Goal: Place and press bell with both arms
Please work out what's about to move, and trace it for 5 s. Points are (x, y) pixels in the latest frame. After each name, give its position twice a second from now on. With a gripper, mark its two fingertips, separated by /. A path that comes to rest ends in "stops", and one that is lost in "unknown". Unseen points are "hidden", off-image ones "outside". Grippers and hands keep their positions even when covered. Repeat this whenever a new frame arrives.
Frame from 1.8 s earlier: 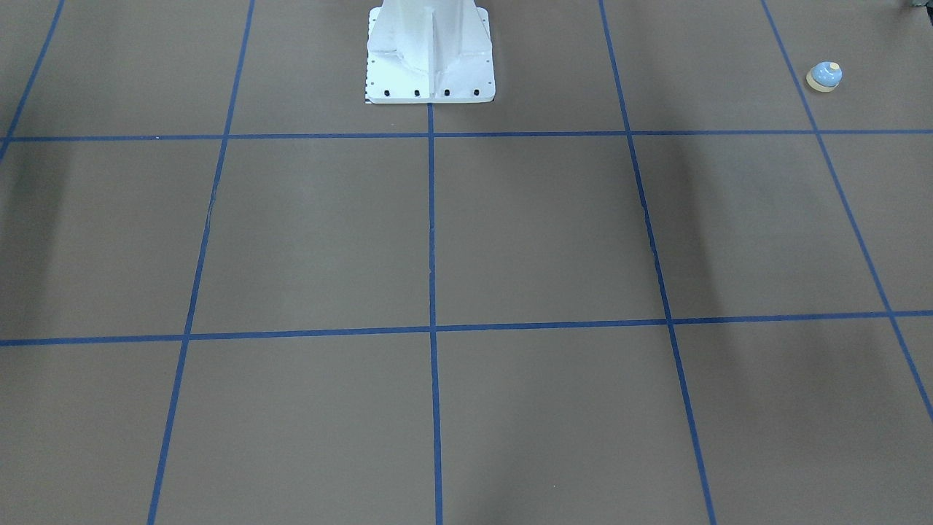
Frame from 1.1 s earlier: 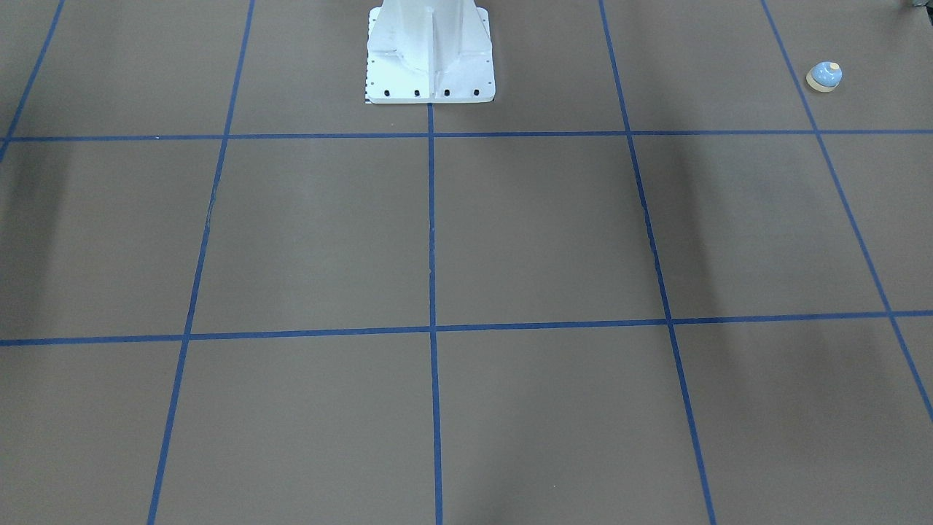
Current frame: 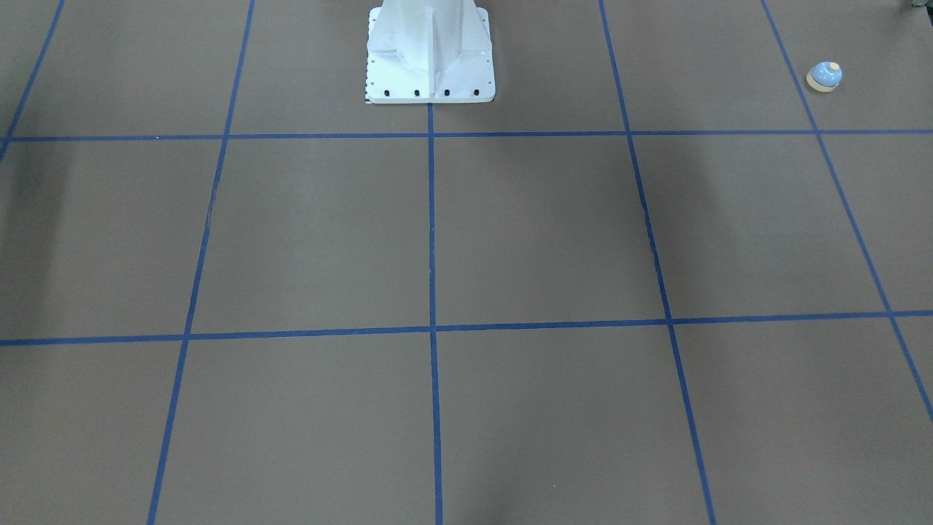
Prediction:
robot's left gripper: outside (914, 90)/(850, 123) (816, 83)/(777, 128) (795, 53)/(773, 100) (797, 43)/(788, 87) (824, 39)/(828, 79) (825, 46)/(833, 82) (816, 41)/(825, 75) (826, 41)/(833, 76) (833, 45)/(838, 80) (838, 49)/(842, 85)

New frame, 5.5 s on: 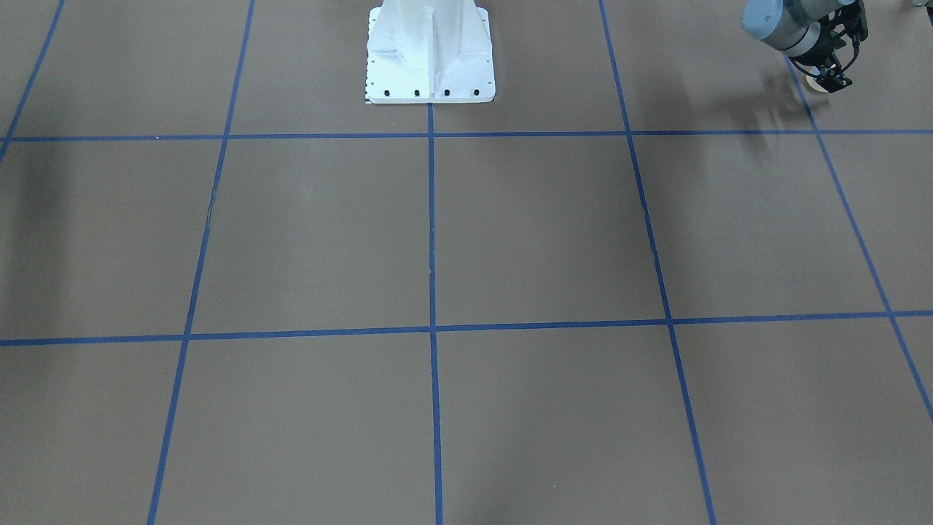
light blue bell: (824, 76) (824, 76) (825, 75) (826, 75) (829, 80) (838, 105) (847, 131) (817, 172) (749, 229) (681, 285) (599, 307)
robot's left gripper: (842, 52)/(847, 87) (831, 57)/(838, 92) (827, 60)/(834, 93) (833, 67)/(839, 90) (842, 64)/(849, 87) (860, 61)/(865, 86) (859, 95)/(859, 122) (859, 172)/(847, 203) (804, 242)/(778, 269) (709, 293)/(671, 306) (601, 331)/(561, 328)

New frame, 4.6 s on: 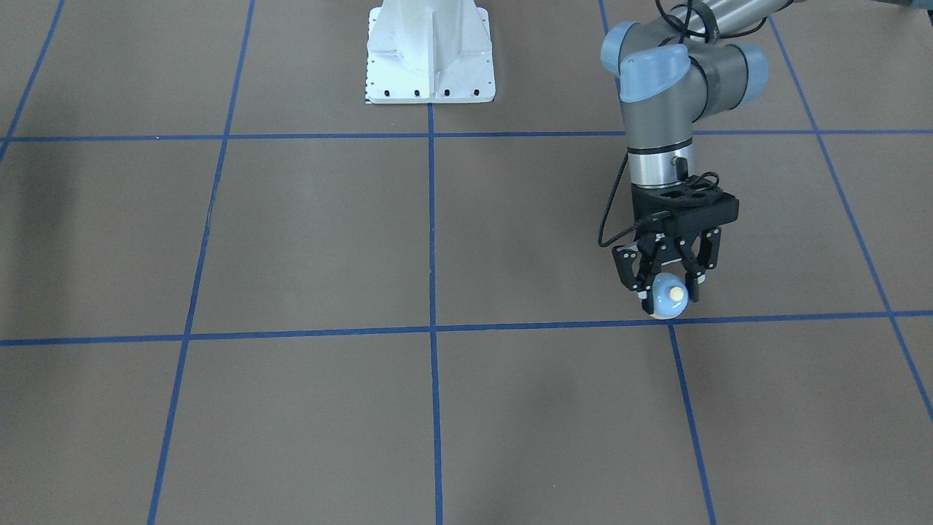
light blue bell: (668, 296) (583, 310) (498, 323) (437, 331) (432, 326) (432, 323) stops
robot's left gripper: (688, 303)/(648, 313) (582, 332)/(542, 327) (487, 340)/(449, 332) (451, 346)/(414, 337) (443, 337)/(407, 328) (445, 336)/(410, 327) (450, 331)/(399, 319) (454, 340)/(398, 325) (551, 383)/(493, 371) (711, 393)/(651, 379) (824, 365)/(763, 350)
robot's right gripper: outside outside outside outside outside outside outside outside (6, 276)/outside (215, 289)/(148, 293) (326, 284)/(307, 286)

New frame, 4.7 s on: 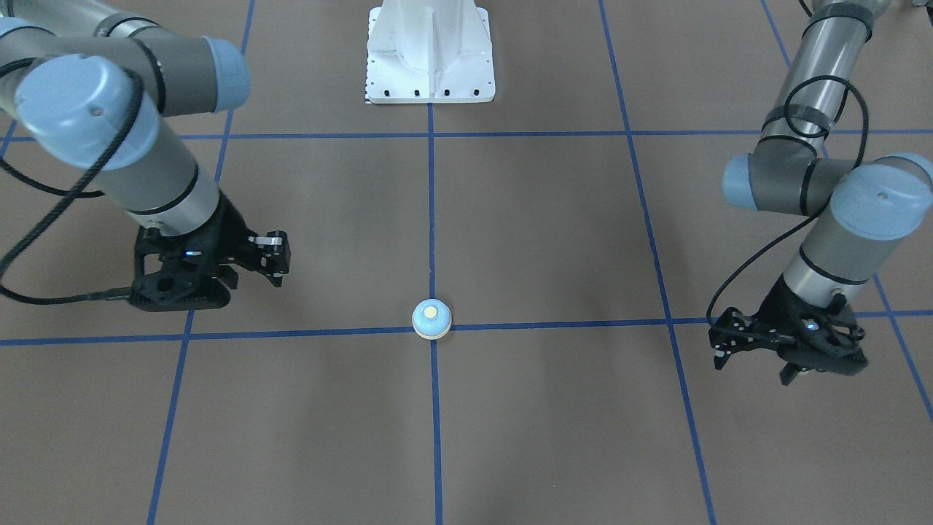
robot's left gripper: (775, 383)/(715, 368) (866, 344)/(804, 329) outside/(898, 260) outside/(920, 215) outside/(919, 205) outside/(922, 205) outside/(926, 204) outside/(928, 204) outside/(932, 204) outside outside
robot's right gripper: (278, 283)/(234, 286) (355, 292)/(355, 292) (403, 310)/(403, 310) (429, 316)/(429, 316) (436, 318)/(436, 318) (433, 317)/(433, 317) (430, 319)/(430, 319) (431, 319)/(431, 319) (439, 320)/(439, 320) (428, 302)/(420, 303) (295, 290)/(232, 300)

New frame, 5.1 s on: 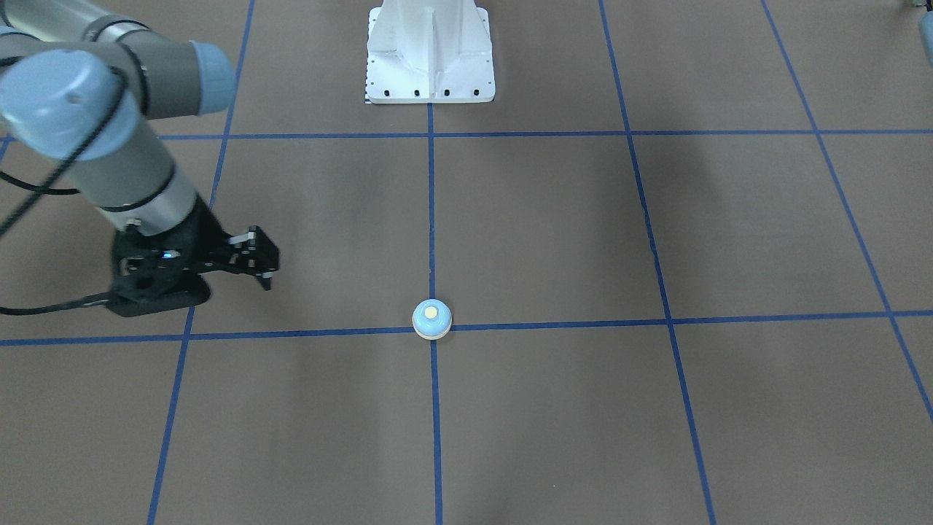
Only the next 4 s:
robot's right gripper: (245, 286)/(176, 299) (53, 266)/outside outside outside outside outside stops

